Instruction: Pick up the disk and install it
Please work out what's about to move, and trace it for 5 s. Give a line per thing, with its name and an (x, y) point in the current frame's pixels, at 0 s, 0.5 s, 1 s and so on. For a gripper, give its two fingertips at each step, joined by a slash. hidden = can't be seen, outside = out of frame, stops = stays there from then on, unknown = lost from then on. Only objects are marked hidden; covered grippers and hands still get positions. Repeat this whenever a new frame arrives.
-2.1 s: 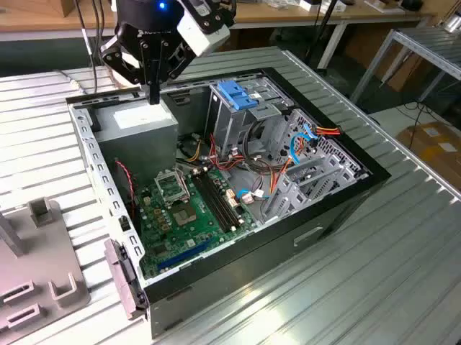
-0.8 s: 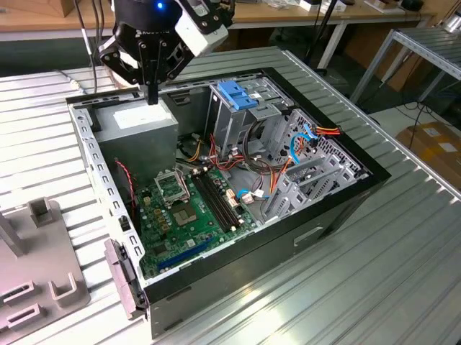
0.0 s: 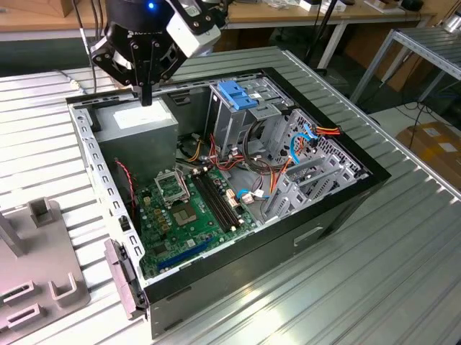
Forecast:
gripper: (148, 105)/(148, 105) (144, 106)/(144, 106) (143, 107)/(143, 107) (136, 108)/(136, 108) (129, 109)/(129, 110) (117, 112)/(116, 112) (114, 113)/(113, 113) (114, 113)/(113, 113) (109, 114)/(109, 114) (103, 115)/(103, 115) (97, 116)/(97, 117)

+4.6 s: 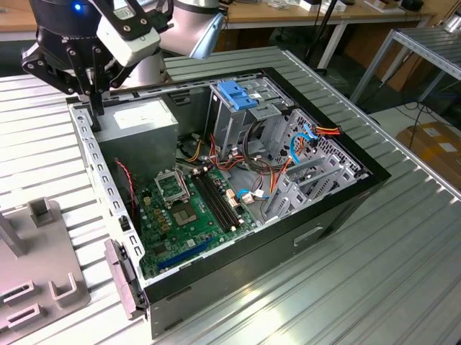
gripper: (102, 115)/(102, 115) (96, 117)/(96, 117) (87, 119)/(87, 119) (76, 121)/(76, 121) (62, 124)/(61, 124) (45, 128)/(44, 128) (33, 130)/(33, 130) (23, 132)/(23, 133) (13, 135)/(13, 135) (1, 137)/(0, 138) outside

